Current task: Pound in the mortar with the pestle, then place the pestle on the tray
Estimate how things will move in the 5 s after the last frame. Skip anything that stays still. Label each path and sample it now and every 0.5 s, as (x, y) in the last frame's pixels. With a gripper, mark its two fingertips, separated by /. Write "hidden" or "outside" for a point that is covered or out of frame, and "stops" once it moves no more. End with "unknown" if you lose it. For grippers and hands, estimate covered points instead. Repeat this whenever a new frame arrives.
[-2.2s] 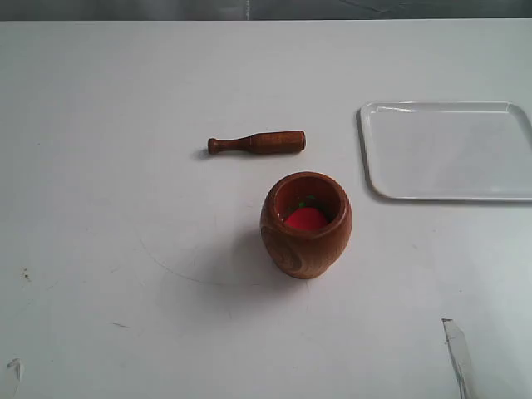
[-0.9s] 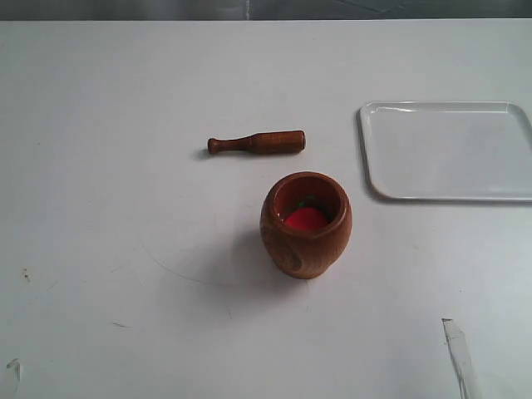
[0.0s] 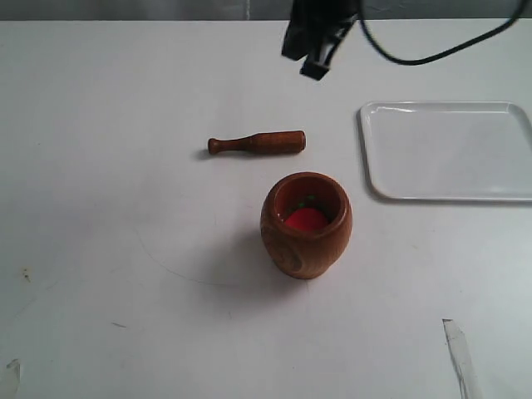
wooden pestle: (258, 143) (258, 143) (257, 143) (254, 126) (249, 104) (245, 82) (321, 37) (387, 28) (398, 86) (373, 132) (315, 152)
robot's right gripper: (291, 54)/(292, 47) (234, 150)/(233, 125) (228, 156)/(228, 132) (223, 141)/(224, 129) (225, 152)/(227, 131) (218, 110)/(220, 97) outside outside (409, 68)/(425, 54) (355, 84)/(369, 70) (280, 122)/(294, 109)

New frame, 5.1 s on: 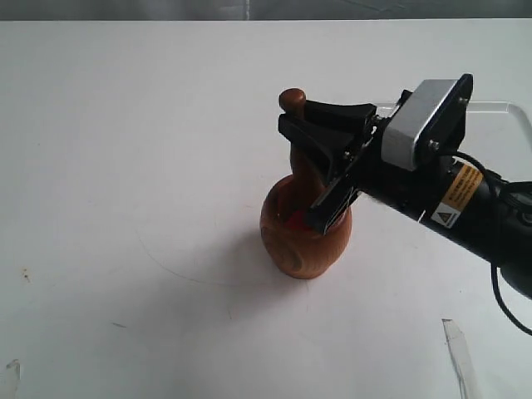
wooden pestle: (303, 155) (300, 154) (298, 166) (296, 176) (299, 180) (323, 165) (378, 119) (433, 73) (471, 63) (481, 104) (475, 126)
wooden mortar: (306, 224) (306, 225) (307, 226) (309, 227) (318, 230) (323, 232) stops
robot's right gripper: (282, 121)/(295, 107) (267, 153)/(278, 141) (279, 102)/(293, 86) (268, 154)/(280, 142) (282, 92)/(296, 76) (277, 119)/(290, 104) (272, 154)/(284, 141) (317, 34)/(336, 18) outside (453, 124)/(465, 116) (440, 123)/(462, 106)

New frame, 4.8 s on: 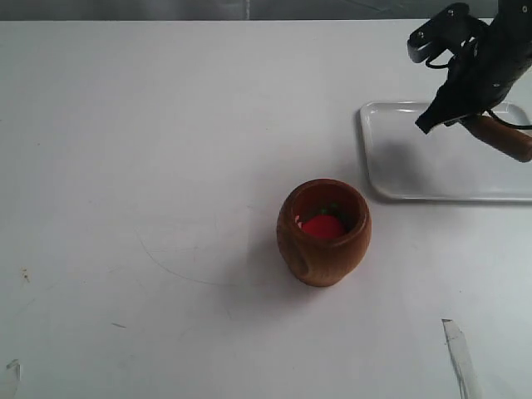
wooden pestle: (487, 130) (457, 121) (427, 111) stops
robot's right gripper: (447, 121)/(458, 112) (443, 115)/(486, 86) outside (496, 128)/(497, 128) outside outside outside outside outside outside outside

